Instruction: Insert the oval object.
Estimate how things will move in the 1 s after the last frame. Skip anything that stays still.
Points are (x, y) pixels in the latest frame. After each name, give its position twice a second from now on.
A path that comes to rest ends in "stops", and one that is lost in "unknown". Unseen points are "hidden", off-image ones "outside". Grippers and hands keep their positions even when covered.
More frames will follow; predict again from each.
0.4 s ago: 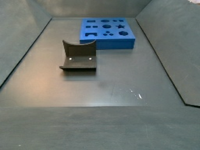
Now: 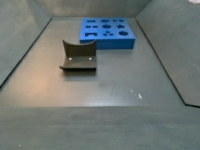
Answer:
light blue oval peg: hidden (110, 1) (105, 7)

